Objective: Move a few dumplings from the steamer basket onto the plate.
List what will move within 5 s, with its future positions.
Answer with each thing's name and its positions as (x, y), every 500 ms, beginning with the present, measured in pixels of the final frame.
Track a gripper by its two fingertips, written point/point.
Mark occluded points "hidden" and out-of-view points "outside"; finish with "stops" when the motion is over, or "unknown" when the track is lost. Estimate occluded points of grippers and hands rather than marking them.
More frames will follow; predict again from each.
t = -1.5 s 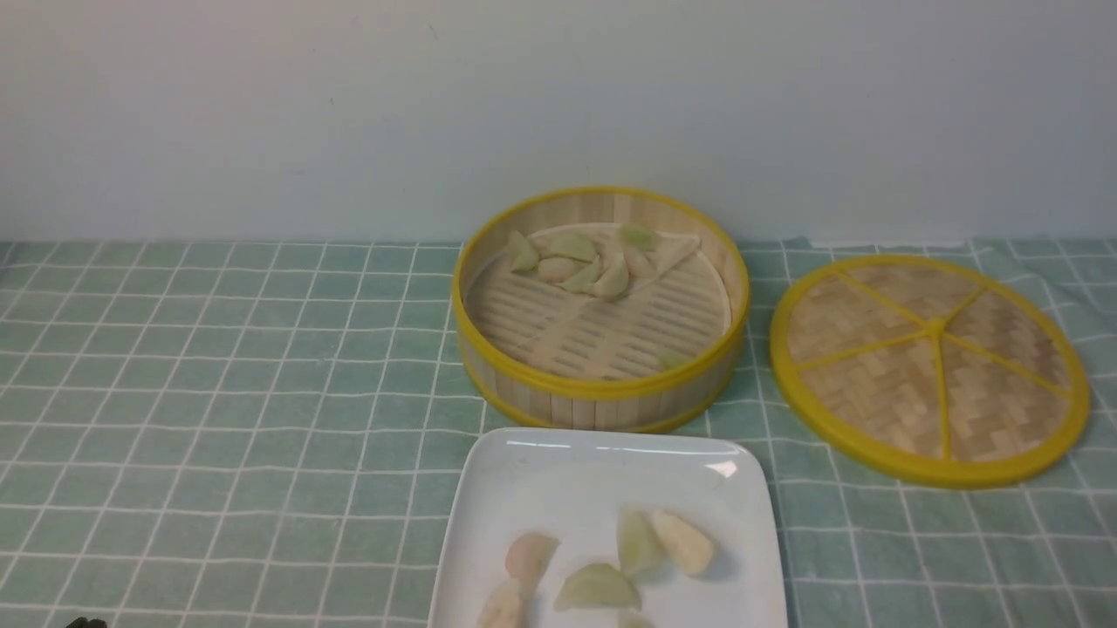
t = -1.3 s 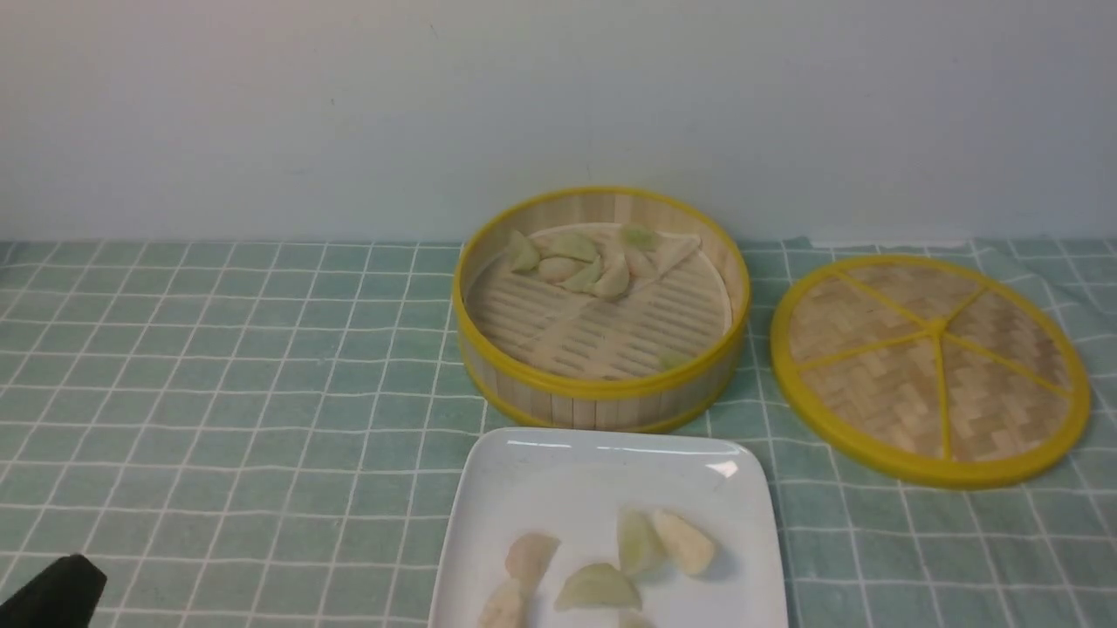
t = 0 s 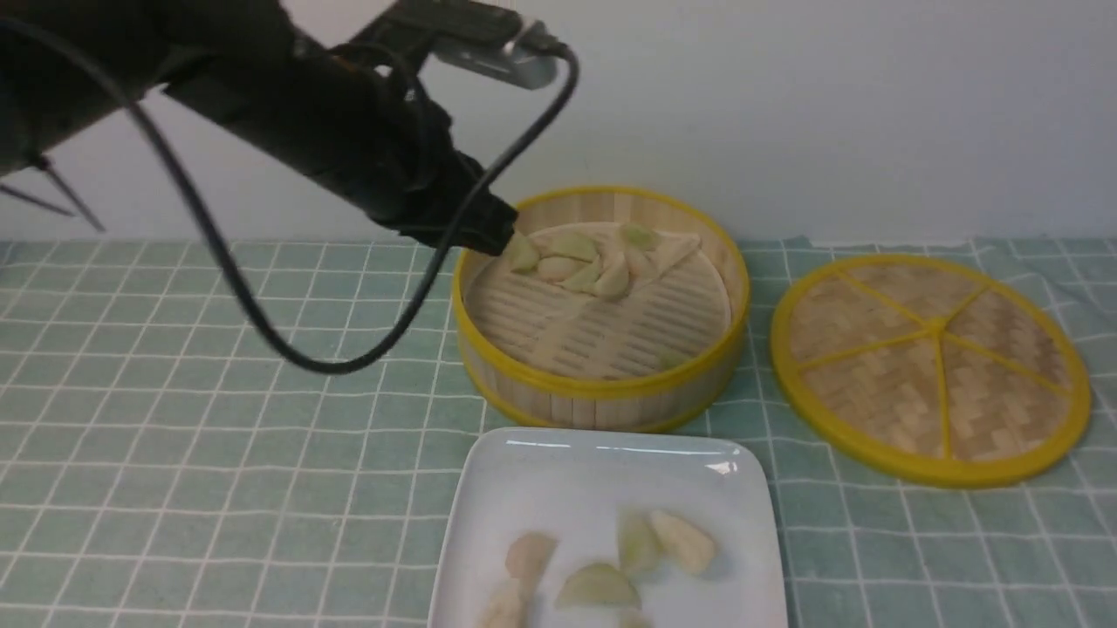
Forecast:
robot's left gripper: (497, 241)/(497, 241) (598, 249)/(600, 250) (573, 255)/(604, 282) (575, 265)/(576, 265) (559, 219)/(560, 220) (511, 243)/(540, 272) (490, 251)/(506, 267) (472, 162)/(494, 177) (532, 500)/(551, 522) (533, 556)/(565, 593) (512, 512)/(533, 532)
robot's right gripper: outside outside outside outside outside outside outside (1076, 256)/(1077, 256) (810, 182)/(813, 181) (663, 214)/(688, 201) (602, 250)/(634, 232)

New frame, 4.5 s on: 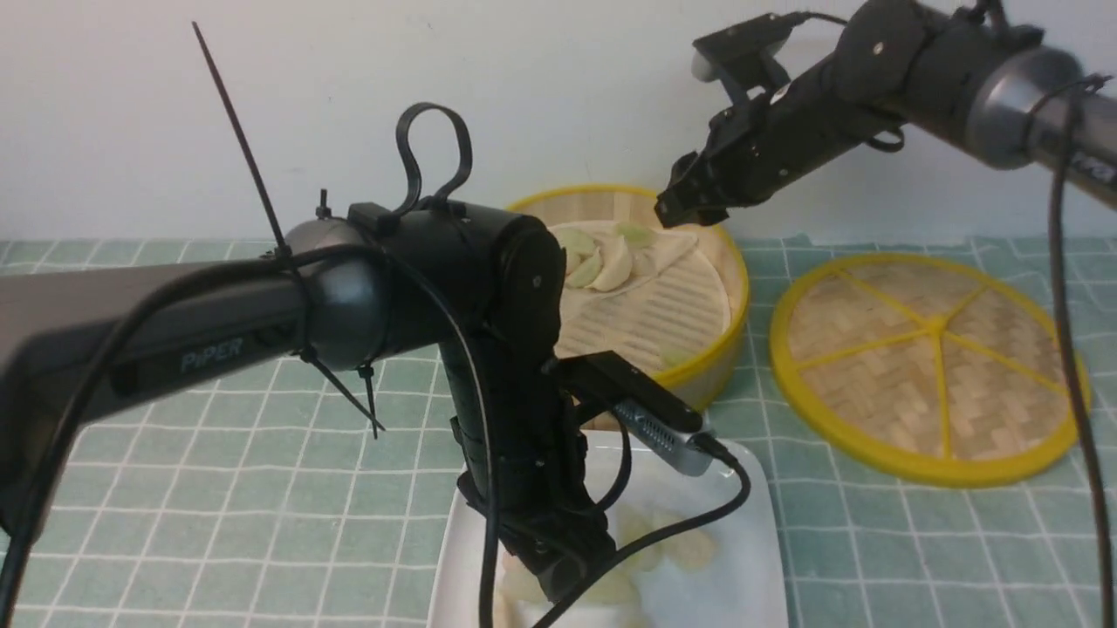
white dumpling: (616, 269) (615, 270) (615, 272) (659, 227) (683, 370) (699, 562) (699, 579) stops
cream dumpling: (682, 541) (682, 541) (682, 541) (682, 541) hidden hidden (710, 530) stops
robot's left gripper: (533, 556)/(565, 593) (512, 512)/(533, 532) (379, 368)/(380, 368) (248, 291)/(248, 291) (190, 319)/(190, 319) (163, 371)/(163, 371) (160, 372)/(160, 373) (196, 325)/(196, 325) (158, 332)/(158, 332) outside outside
robot's right gripper: (663, 214)/(688, 201) (602, 250)/(634, 232) (608, 244)/(614, 241) (645, 204)/(652, 200) (709, 398)/(717, 391) (669, 544)/(686, 532) (717, 382)/(737, 371) outside outside stops

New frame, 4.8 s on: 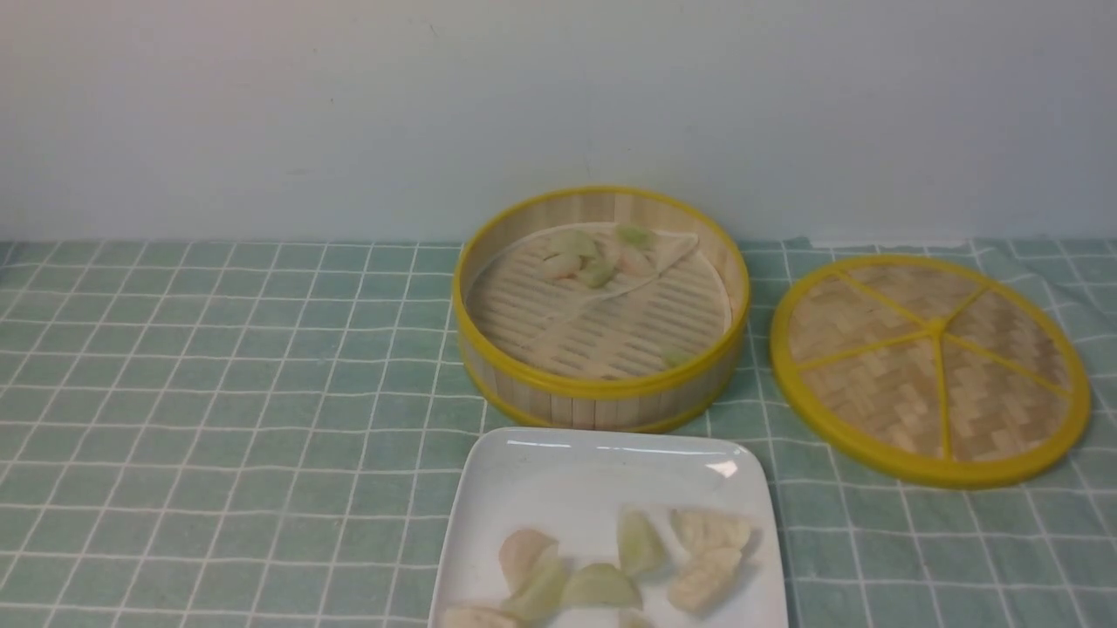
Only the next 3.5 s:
robot's left gripper: outside (42, 550)/(42, 550) outside stops

